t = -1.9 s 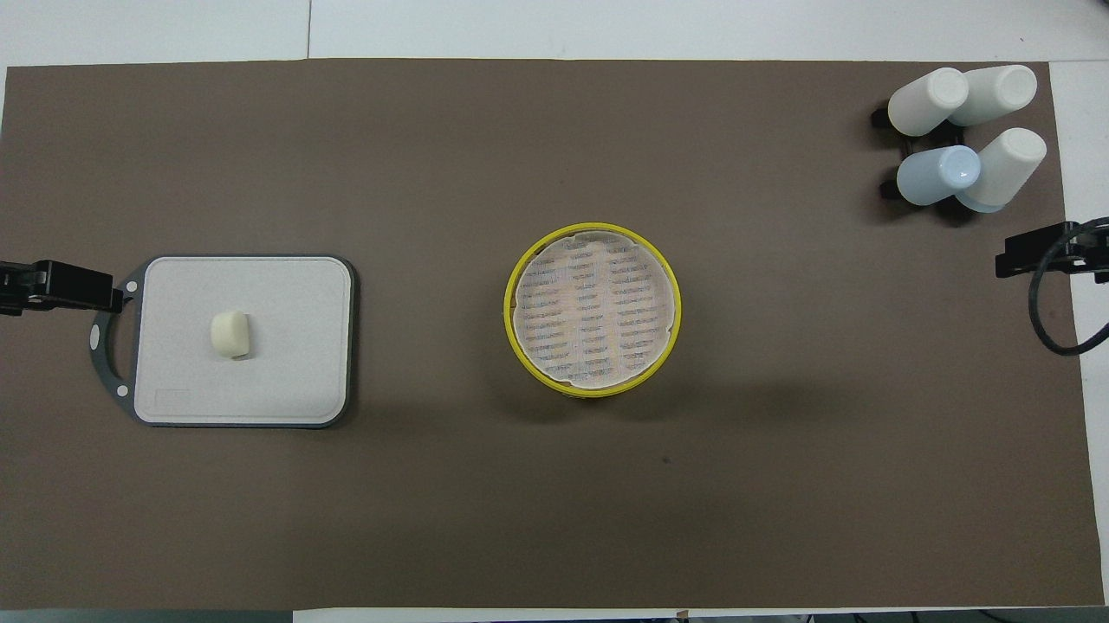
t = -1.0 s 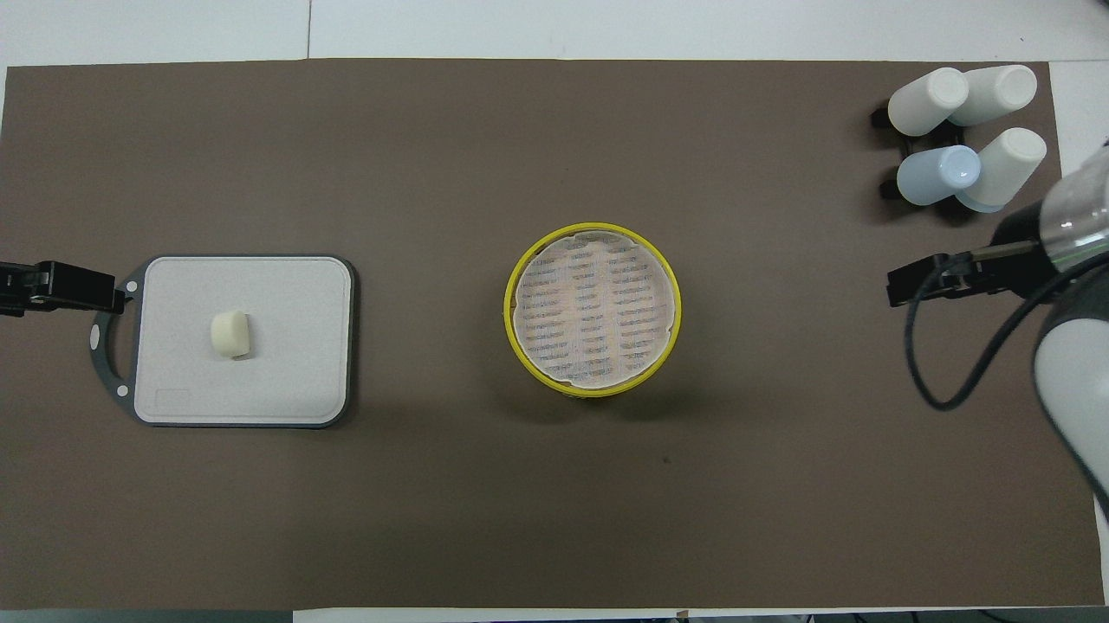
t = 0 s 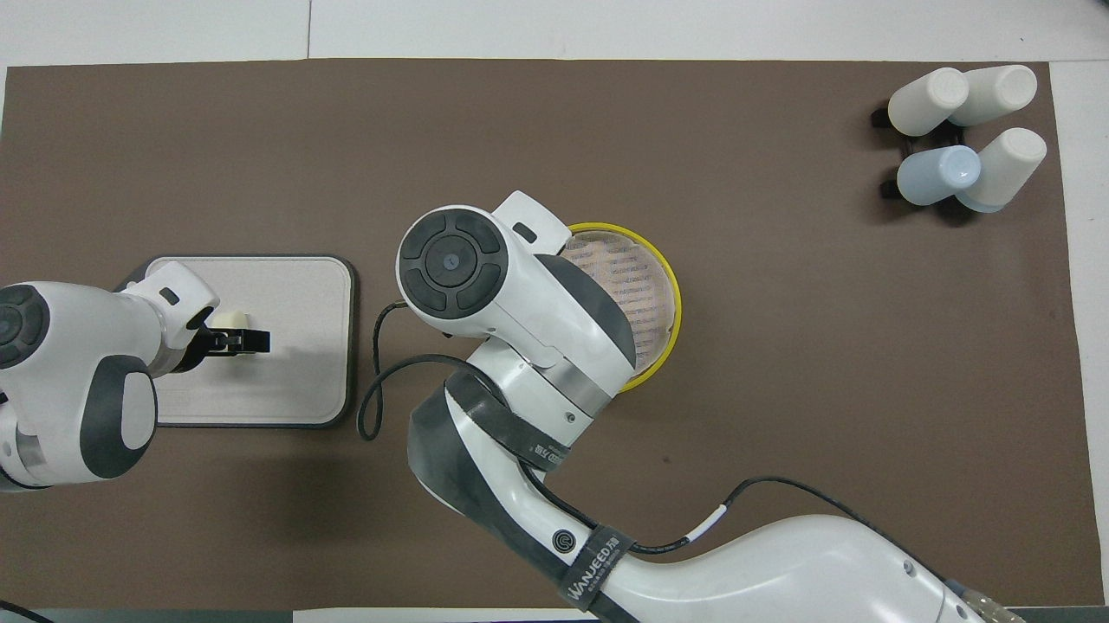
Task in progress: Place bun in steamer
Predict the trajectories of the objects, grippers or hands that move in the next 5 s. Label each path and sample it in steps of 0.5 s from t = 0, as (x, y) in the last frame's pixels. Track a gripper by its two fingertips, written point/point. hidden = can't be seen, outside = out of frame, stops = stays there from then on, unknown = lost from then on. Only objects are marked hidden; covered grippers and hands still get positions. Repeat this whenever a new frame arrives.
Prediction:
small white bun: (230, 334) (230, 334) (230, 334) (232, 327) (232, 297) (296, 285) (425, 287) hidden hidden (574, 329) hidden
yellow-rimmed translucent steamer lid: (593, 308) (593, 308) (593, 308) (593, 308) (596, 308) (723, 253) (858, 198) (854, 203) (837, 211) hidden (586, 305)
robot's left gripper: (258, 341)/(195, 344) (262, 333)/(202, 339) (251, 334)/(217, 338) (243, 324)/(222, 328) (244, 290)/(220, 294) (285, 276)/(260, 282) (501, 291)/(478, 298) (579, 329)/(559, 332) (597, 325)/(541, 333) (441, 271)/(369, 293) (218, 273)/(137, 293)
robot's right gripper: (539, 298)/(467, 306) (533, 322)/(466, 331) (523, 327)/(491, 331) (520, 328)/(494, 331) (514, 326)/(508, 327) (630, 271)/(623, 273) (792, 225)/(786, 228) (784, 233)/(778, 235) (773, 235)/(767, 238) (672, 243)/(665, 245) (512, 314)/(505, 316)

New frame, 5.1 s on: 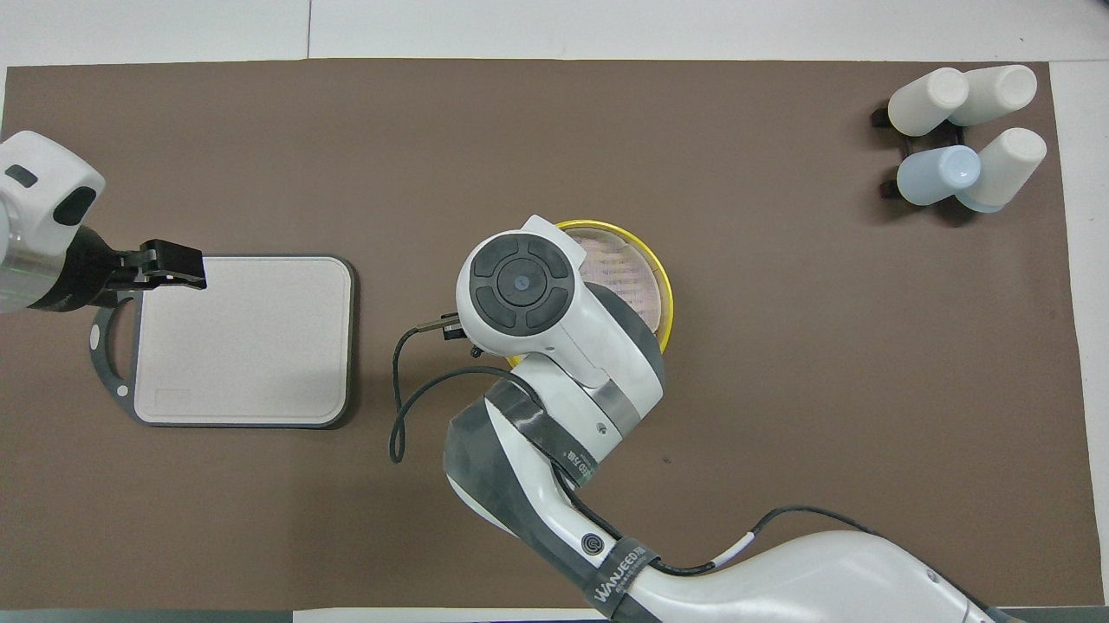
robot's left gripper: (195, 277)/(112, 295) (169, 279)/(84, 295) (158, 275)/(70, 292) (154, 279)/(64, 292) stops
robot's right gripper: (502, 323)/(495, 324) (508, 326)/(501, 327) (515, 331)/(509, 333) (515, 331)/(509, 332) (522, 322)/(503, 326) (587, 273)/(518, 284) (792, 273)/(706, 271) (881, 297)/(788, 296) (924, 301)/(833, 299) (948, 307)/(855, 304) (990, 297)/(898, 294)

